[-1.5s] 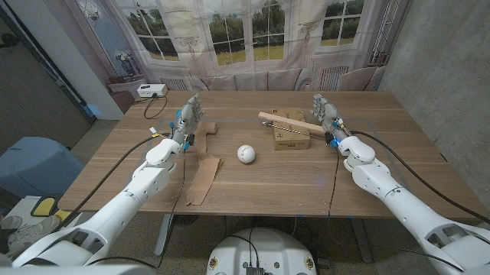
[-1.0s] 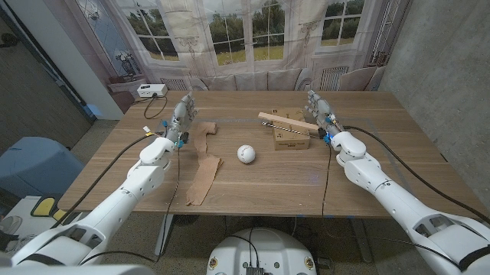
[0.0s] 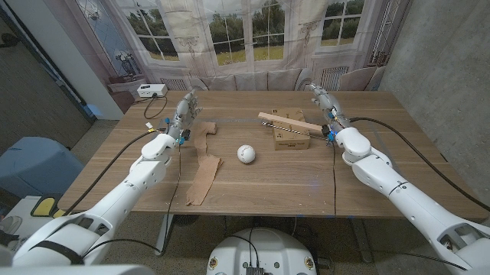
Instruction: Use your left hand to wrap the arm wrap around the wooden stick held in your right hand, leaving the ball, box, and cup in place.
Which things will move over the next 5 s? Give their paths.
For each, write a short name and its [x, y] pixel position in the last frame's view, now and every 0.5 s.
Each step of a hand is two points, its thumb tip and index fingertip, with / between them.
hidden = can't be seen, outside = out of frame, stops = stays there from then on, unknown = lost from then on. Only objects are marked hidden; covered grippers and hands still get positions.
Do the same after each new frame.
left robot hand: [189, 97]/[194, 89] [192, 96]/[197, 88] [195, 95]/[199, 87] [197, 95]/[200, 88] [199, 97]/[201, 89] [199, 97]/[202, 89] stops
right robot hand: [313, 91]/[312, 84] [311, 91]/[313, 85] [309, 91]/[314, 85] [308, 95]/[316, 89] [309, 100]/[318, 93] [310, 104]/[320, 97] [311, 108]/[321, 100] [312, 112]/[322, 104] [313, 116]/[323, 108] [313, 119]/[324, 112] [313, 122]/[323, 115]

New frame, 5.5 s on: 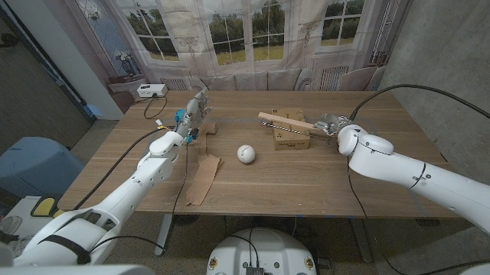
wooden clip hanger: [295, 125] [295, 125] [295, 125] [295, 125] [295, 125] [295, 125] [296, 123] [298, 122] [300, 119] [303, 116] [305, 112]
robot's right hand: [317, 121] [318, 123] [319, 125] [317, 126] [316, 127] [317, 131] [318, 133] [320, 135] [322, 134] [325, 132] [325, 124]

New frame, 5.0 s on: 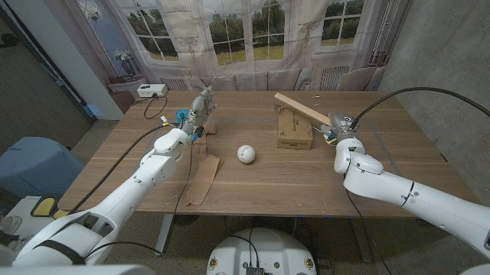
wooden clip hanger: [305, 112] [303, 101] [303, 97] [301, 95] [302, 95] [304, 97] [305, 98] [306, 99] stops
left robot hand: [209, 93]/[211, 86] [210, 91]/[212, 85] [213, 93]/[214, 89] [208, 98]/[207, 94] [207, 105]/[200, 101] [205, 110]/[194, 105] [203, 115]/[191, 109] [205, 120]/[193, 114] [206, 121]/[196, 117] [208, 123]/[199, 120] [209, 125]/[201, 123]
right robot hand: [322, 126]/[331, 115] [322, 119]/[331, 107] [322, 117]/[332, 105] [319, 115]/[329, 102] [320, 115]/[332, 105] [322, 118]/[333, 107] [323, 120]/[334, 109] [324, 121]/[336, 111] stops

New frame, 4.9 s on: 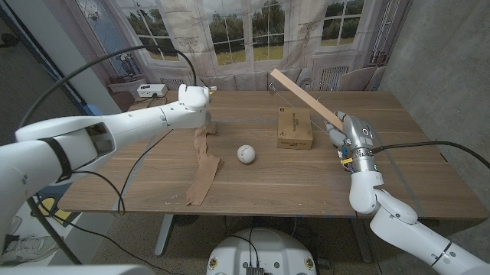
wooden clip hanger: [309, 101] [308, 100] [307, 100] [307, 100] [305, 100] [304, 99] [303, 98] [300, 99] [297, 99] stops
tan arm wrap: [205, 163] [205, 163] [205, 163] [205, 163] [206, 163] [206, 163] [207, 157] [210, 142] [215, 125] [215, 113] [222, 98]
left robot hand: [209, 125]/[201, 122] [211, 127]/[204, 124] [212, 130]/[207, 126] [213, 131]/[210, 128] [212, 130]/[209, 127] [211, 129]/[209, 126] [211, 117]/[210, 113] [214, 98]/[212, 93] [219, 78]/[219, 73] [225, 59]/[227, 53] [231, 37]/[235, 31]
right robot hand: [326, 123]/[338, 113] [325, 121]/[338, 112] [325, 121]/[337, 112] [325, 121]/[336, 111] [323, 120]/[335, 110] [322, 120]/[334, 109] [321, 120]/[332, 109] [318, 121]/[328, 110] [315, 120]/[325, 110] stops

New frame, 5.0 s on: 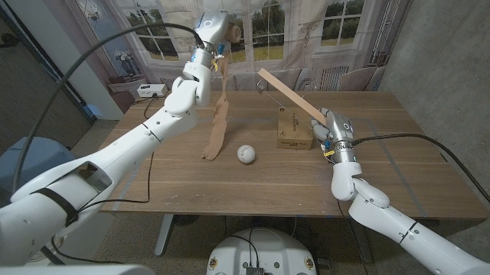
wooden clip hanger: [295, 99] [289, 94] [284, 89] [279, 85] [277, 84] [275, 82] [270, 80] [260, 82] [252, 83] stops
tan arm wrap: [222, 98] [231, 84] [239, 71] [244, 61] [245, 56] [257, 55] [265, 66] [258, 63] [254, 68] stops
left robot hand: [231, 37]/[235, 31] [237, 25]/[241, 19] [243, 12]/[247, 7] [248, 3]/[253, 0] [249, 1]/[253, 0] [252, 0]/[256, 0] outside outside outside outside [259, 1]/[260, 0]
right robot hand: [312, 118]/[322, 108] [307, 114]/[317, 103] [302, 109]/[311, 97] [297, 104]/[306, 93] [294, 102]/[304, 91] [292, 100]/[302, 89] [289, 99]/[299, 88] [282, 99]/[290, 86] [275, 101]/[283, 86] stops

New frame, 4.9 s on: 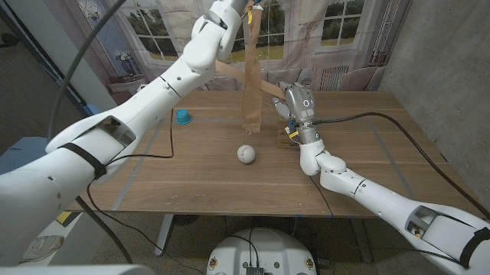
wooden clip hanger: [252, 81] [256, 79] [260, 76] [262, 74] [267, 70] [270, 69] [277, 62] [284, 55] [288, 50] stops
tan arm wrap: [253, 66] [255, 70] [258, 70] [261, 69] [267, 64] [272, 61] [274, 57] stops
left robot hand: [260, 0]/[260, 0] [258, 5]/[260, 0] [257, 13]/[260, 6] [255, 16]/[258, 10] [250, 9]/[253, 3] [242, 8]/[243, 2] [236, 12]/[237, 5] [231, 21]/[232, 14] [230, 36]/[231, 29] [234, 50]/[235, 44] [241, 59]/[242, 52]
right robot hand: [273, 99]/[281, 83] [276, 95]/[284, 80] [280, 93]/[289, 78] [285, 90]/[293, 74] [292, 88]/[302, 73] [296, 89]/[305, 74] [301, 85]/[312, 71] [306, 80]/[318, 68] [310, 75]/[322, 63] [311, 71]/[322, 60] [312, 71]/[323, 60]

